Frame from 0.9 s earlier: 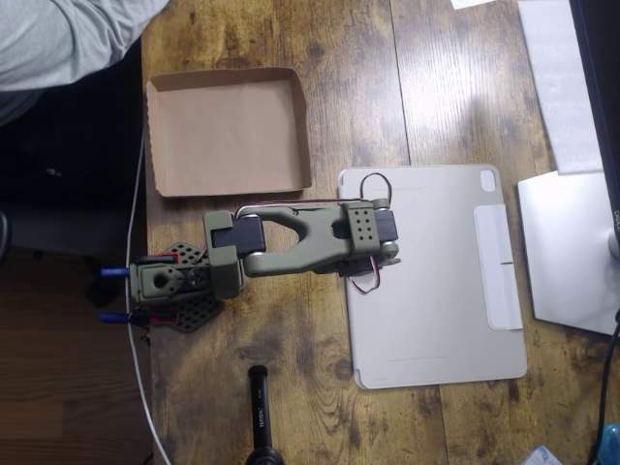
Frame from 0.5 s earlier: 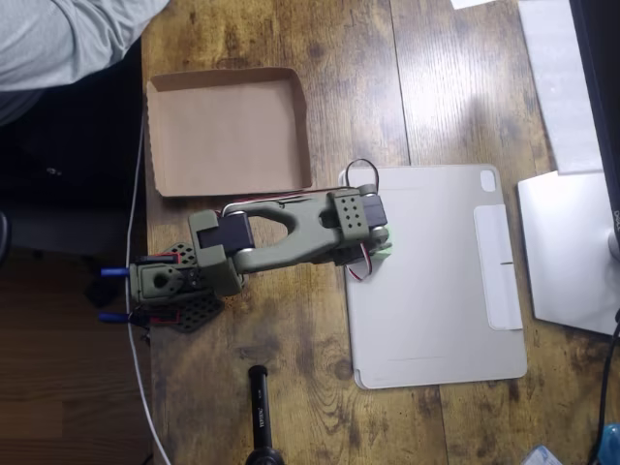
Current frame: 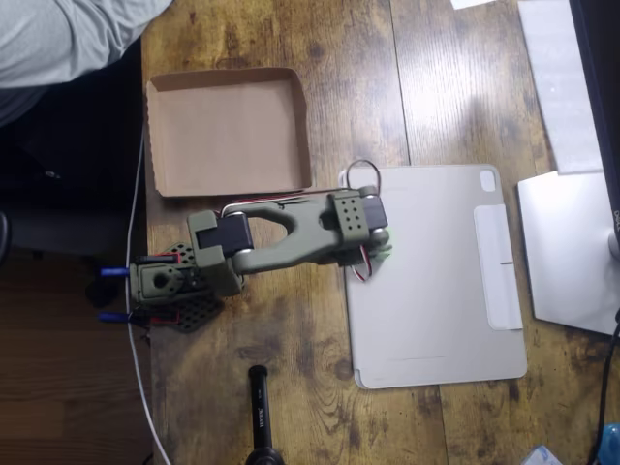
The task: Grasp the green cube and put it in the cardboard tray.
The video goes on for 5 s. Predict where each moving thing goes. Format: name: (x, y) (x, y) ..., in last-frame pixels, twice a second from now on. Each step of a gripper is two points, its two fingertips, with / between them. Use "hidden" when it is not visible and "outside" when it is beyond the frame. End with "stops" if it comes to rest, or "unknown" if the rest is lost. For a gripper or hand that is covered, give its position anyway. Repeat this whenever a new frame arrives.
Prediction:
gripper: (292, 263)/(292, 263) (317, 269)/(320, 269) (348, 248)/(352, 246) (349, 235)/(363, 231) (349, 245)/(372, 237) (346, 252)/(371, 244) (343, 259)/(357, 254) (341, 262)/(349, 259) (338, 269)/(360, 261) (344, 269)/(355, 265) (333, 203)/(344, 197)

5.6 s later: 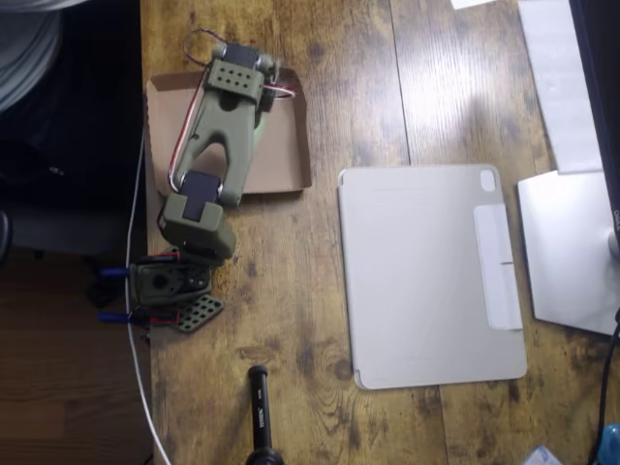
green cube: (249, 127) (238, 146) hidden (238, 158) stops
gripper: (242, 152)/(246, 141) (230, 174)/(234, 163) (234, 176)/(241, 153) (263, 174)/(271, 150) (315, 237)/(321, 234) (284, 265)/(284, 265) (272, 268)/(272, 268) stops

